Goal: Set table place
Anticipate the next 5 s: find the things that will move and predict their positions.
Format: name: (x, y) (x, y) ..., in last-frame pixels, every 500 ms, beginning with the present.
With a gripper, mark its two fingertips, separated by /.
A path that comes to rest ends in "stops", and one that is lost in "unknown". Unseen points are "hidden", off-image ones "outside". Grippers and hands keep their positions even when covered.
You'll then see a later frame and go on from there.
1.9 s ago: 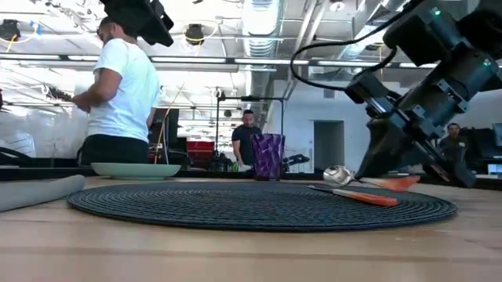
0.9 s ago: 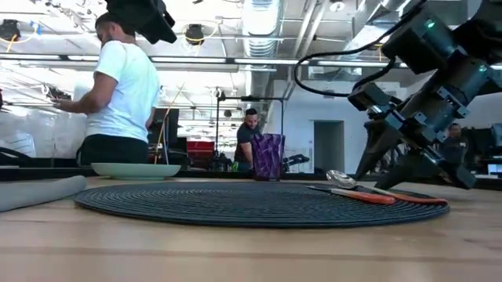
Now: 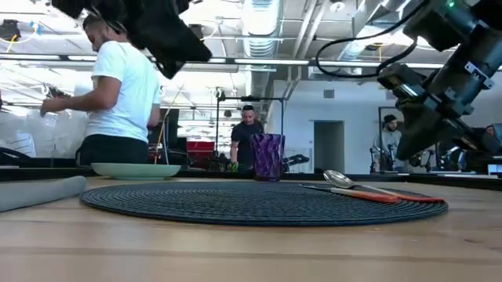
left gripper: (169, 77)/(163, 72) (118, 70)/(140, 56) (55, 126)/(71, 115) (20, 150)/(33, 140) (14, 132)/(26, 124) (52, 119)/(67, 116) (44, 158)/(56, 153) (36, 185)/(47, 179) (23, 195)/(32, 187) (45, 163)/(53, 157) (66, 118)/(72, 114)
right gripper: (398, 157)/(403, 159) (406, 162)/(413, 164) (408, 162)/(415, 164) (410, 160)/(418, 163) (415, 158)/(425, 165) (418, 158)/(427, 165) (425, 157)/(431, 162) (433, 157)/(437, 160) (442, 157)/(448, 159) (446, 156)/(453, 158) (450, 155)/(457, 157)

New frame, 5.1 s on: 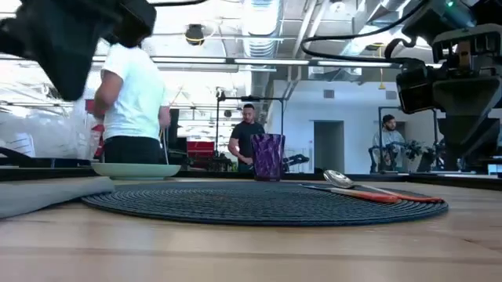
gray cloth napkin: (47, 195) (47, 195) (47, 197) (47, 196) (49, 197) (52, 195) (45, 173) (33, 156) (50, 197) stops
left gripper: (69, 99)/(75, 96) (52, 142)/(61, 136) (75, 193)/(100, 186) (56, 188)/(77, 185) (56, 196)/(66, 192) (73, 199)/(69, 193) (50, 153)/(48, 150) (0, 111)/(0, 108) outside (60, 112)/(49, 106) (13, 115)/(16, 109)
right gripper: (450, 156)/(457, 157) (453, 159)/(463, 161) (464, 156)/(474, 158) (464, 156)/(474, 158) (466, 156)/(475, 158) (469, 156)/(478, 158) (470, 156)/(480, 159) (473, 158)/(482, 160) (476, 160)/(485, 162) (481, 162)/(491, 164) (483, 162)/(494, 164)

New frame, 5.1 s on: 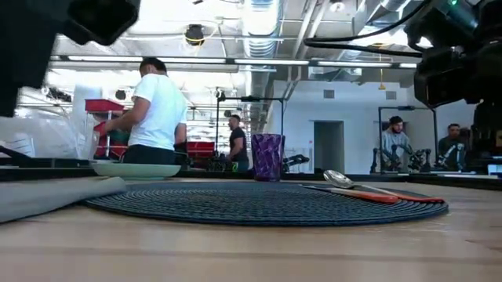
gray cloth napkin: (50, 197) (50, 197) (50, 197) (50, 197) (50, 197) (50, 197) (50, 197) (50, 197) (50, 197) (49, 193) (41, 174)
right gripper: (483, 162)/(494, 164) (493, 162)/(500, 164) (496, 162)/(500, 164) outside outside outside outside outside outside outside outside

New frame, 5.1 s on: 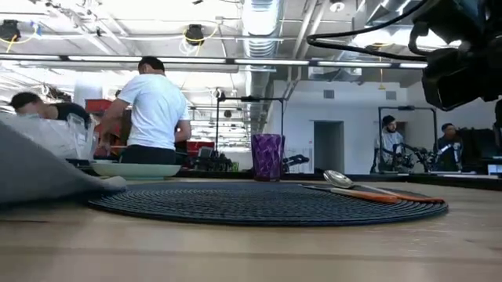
gray cloth napkin: (39, 171) (47, 193) (45, 192) (44, 193) (47, 194) (47, 189) (44, 177) (31, 180) hidden hidden hidden
right gripper: outside outside outside outside outside outside (482, 138)/(497, 136) (482, 138)/(497, 136) (478, 137)/(495, 135) (464, 130)/(489, 128) (437, 111)/(475, 109)

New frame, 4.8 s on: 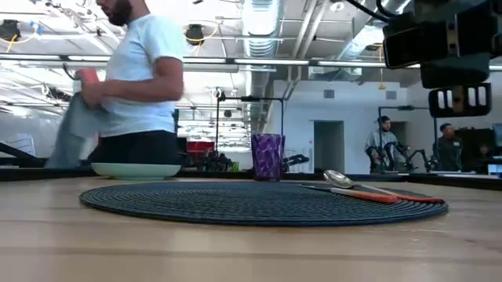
gray cloth napkin: hidden hidden hidden hidden hidden hidden hidden hidden (89, 130) (100, 154) (127, 190)
round dark woven placemat: (264, 203) (264, 203) (264, 203) (264, 203) (264, 203) (264, 203) (264, 203) (270, 201) (277, 200) stops
left gripper: outside outside outside outside outside outside outside outside (123, 74)/(116, 70) (141, 110)/(134, 107) (222, 115)/(206, 127)
right gripper: (441, 114)/(478, 113) (431, 106)/(469, 104) (435, 102)/(474, 103) (440, 97)/(482, 99) (435, 92)/(475, 96) (439, 98)/(479, 102) (457, 99)/(497, 101) outside outside outside outside

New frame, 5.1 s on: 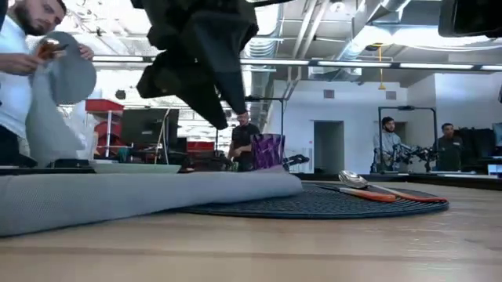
gray cloth napkin: (133, 197) (133, 197) (133, 197) (133, 196) (134, 192) (129, 180) (112, 175) (109, 178) (107, 183) stops
left gripper: (241, 113)/(222, 128) (188, 154)/(177, 163) (188, 175)/(177, 178) (188, 175)/(180, 175) (184, 164)/(178, 163) (149, 135)/(144, 133) (113, 128)/(107, 126) (112, 136)/(107, 133) (104, 133)/(99, 130) (65, 132)/(61, 129) (24, 156)/(18, 150)

